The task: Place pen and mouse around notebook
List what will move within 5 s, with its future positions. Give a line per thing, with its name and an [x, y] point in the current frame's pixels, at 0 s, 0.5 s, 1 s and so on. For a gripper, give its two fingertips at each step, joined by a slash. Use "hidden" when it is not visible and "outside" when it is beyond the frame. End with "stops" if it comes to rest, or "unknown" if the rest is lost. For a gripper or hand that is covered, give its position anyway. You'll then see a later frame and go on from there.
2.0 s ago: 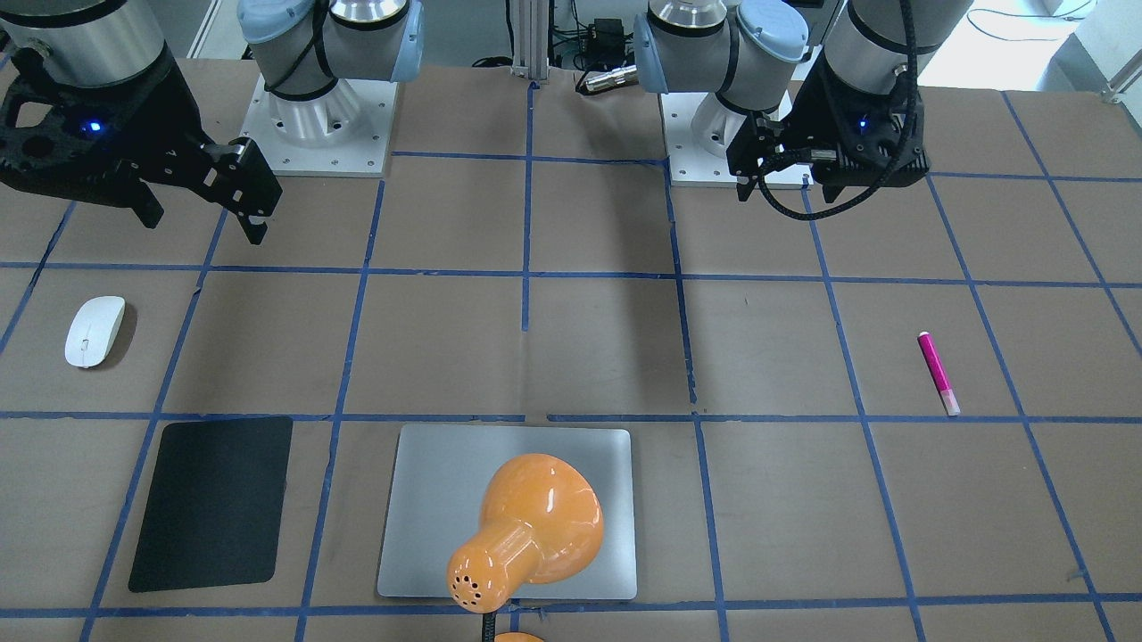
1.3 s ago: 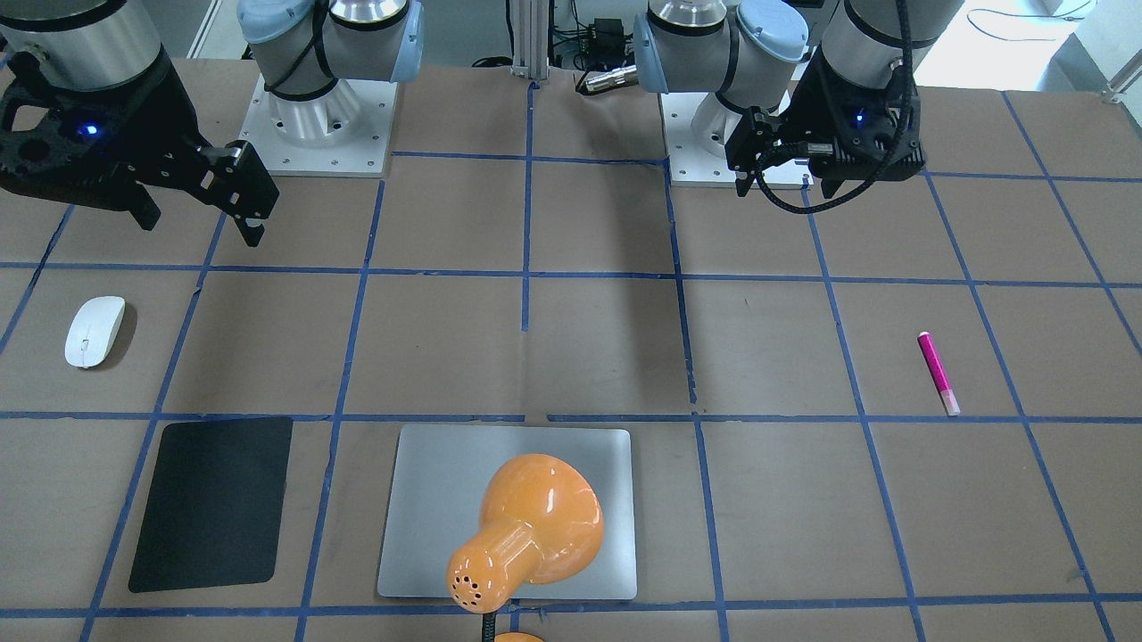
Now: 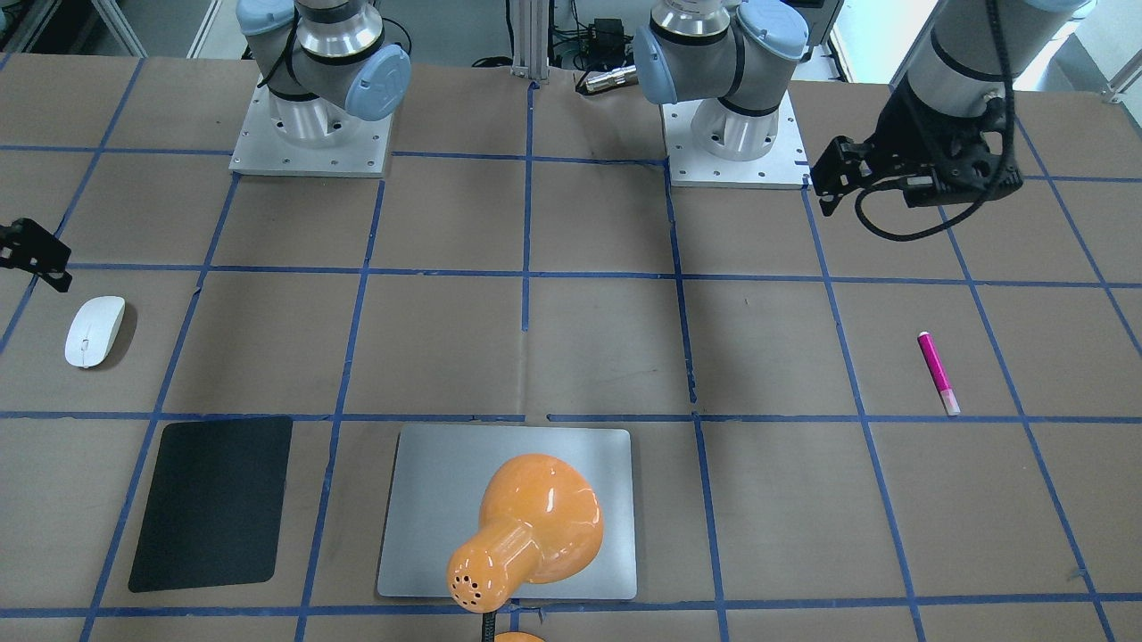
white computer mouse: [95, 332] [95, 332] [95, 332] [93, 332] [101, 347] [140, 404] [178, 461] [206, 502] stops
pink pen: [937, 373] [937, 373] [937, 373] [937, 373] [937, 373] [938, 373] [938, 373] [943, 372] [938, 372] [884, 384] [830, 396]
robot's left gripper: [902, 202]/[826, 210] [998, 234]/[929, 246] [1011, 285]/[948, 293] [982, 323]/[927, 329] [972, 344]/[920, 350] [962, 358]/[914, 363] [947, 365]/[915, 368] [940, 370]/[931, 371] [950, 365]/[941, 367] [927, 377]/[918, 382] [848, 390]/[841, 397]
robot's right gripper: [63, 286]/outside [121, 323]/[54, 321] [123, 326]/[61, 323] [127, 325]/[70, 322] [120, 326]/[79, 324] [116, 354]/[72, 352] [191, 437]/[143, 439] [241, 488]/[194, 492] [243, 490]/[197, 491] [242, 487]/[183, 486] [223, 453]/[146, 451]

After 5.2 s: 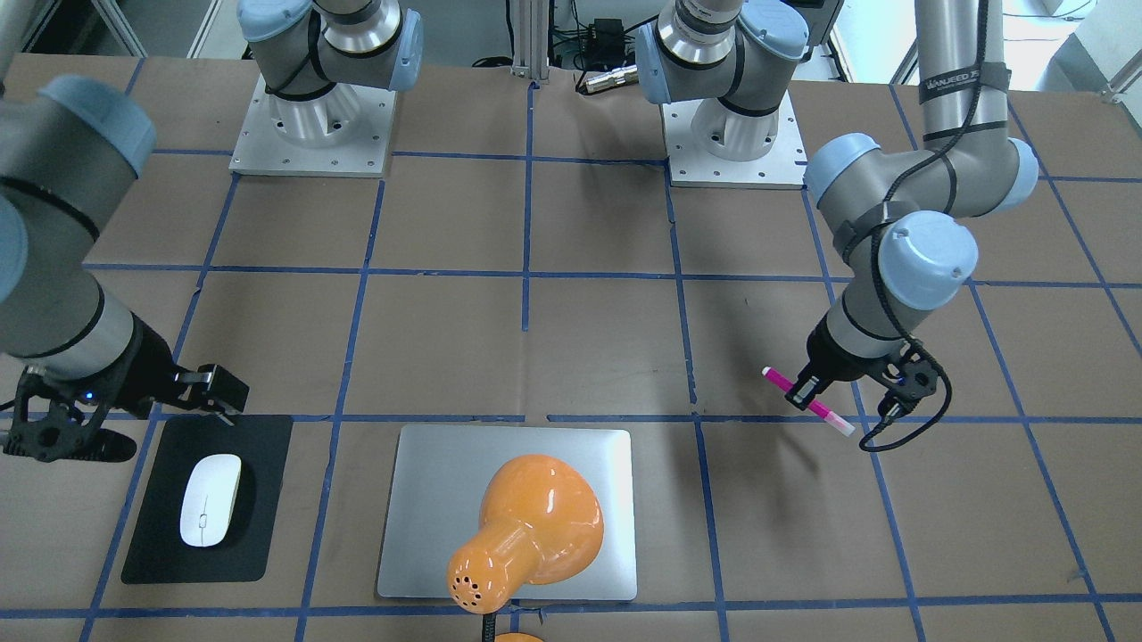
pink pen: [808, 401] [713, 384] [617, 366] [547, 356] [530, 359] [521, 361] stops
robot's left gripper: [801, 393]/[795, 401] [673, 383]/[668, 392] [581, 362]/[579, 372] [536, 350]/[534, 360] [515, 354]/[513, 364] [515, 353]/[512, 367] [546, 342]/[523, 389] [648, 364]/[602, 403] [732, 349]/[672, 374] [800, 293]/[731, 305] [839, 237]/[764, 239]
robot's right gripper: [235, 416]/[153, 411] [292, 276]/[204, 262] [295, 241]/[205, 228] stops

